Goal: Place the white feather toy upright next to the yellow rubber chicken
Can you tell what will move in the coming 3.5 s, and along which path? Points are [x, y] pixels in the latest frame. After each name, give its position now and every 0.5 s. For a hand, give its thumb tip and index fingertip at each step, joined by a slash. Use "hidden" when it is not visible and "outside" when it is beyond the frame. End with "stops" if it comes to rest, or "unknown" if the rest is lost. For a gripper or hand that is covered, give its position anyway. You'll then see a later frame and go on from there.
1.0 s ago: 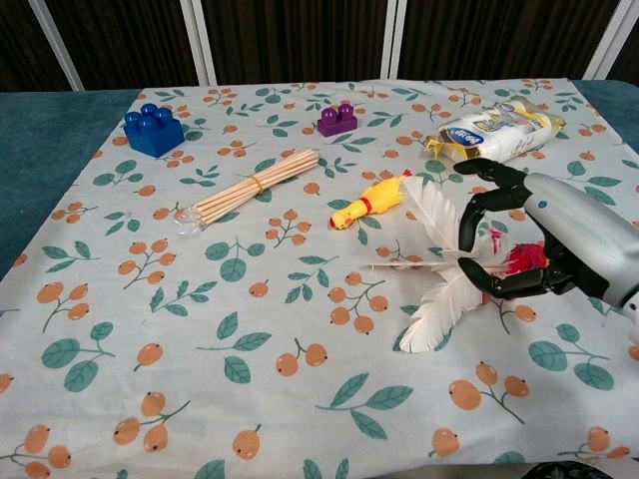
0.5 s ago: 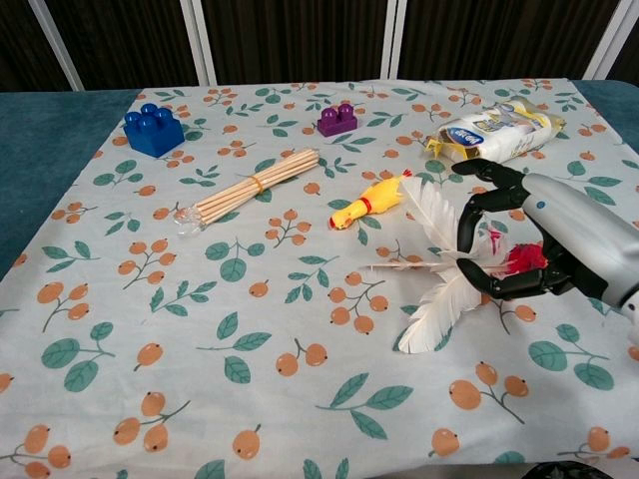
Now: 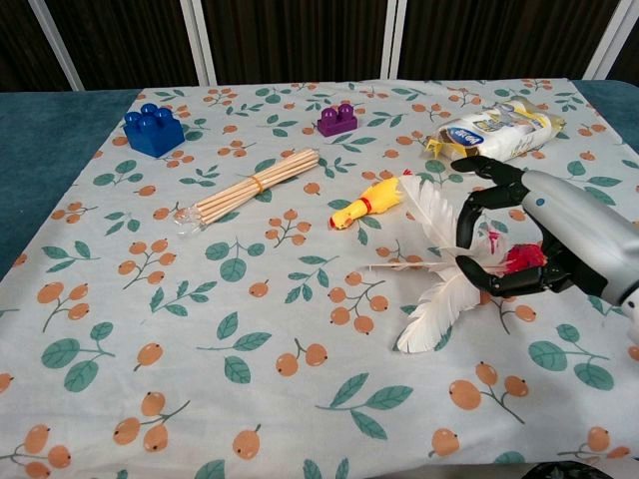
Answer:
white feather shuttlecock toy: [458, 262] [450, 253] [425, 217] [396, 189] [398, 183] [418, 184] [429, 184] [430, 185]
black and silver robot hand: [456, 258]/[462, 246] [446, 231]/[453, 214] [434, 184]/[441, 162] [424, 151]/[429, 130] [435, 152]/[439, 132] [454, 167]/[443, 112] [487, 166]/[509, 111] outside

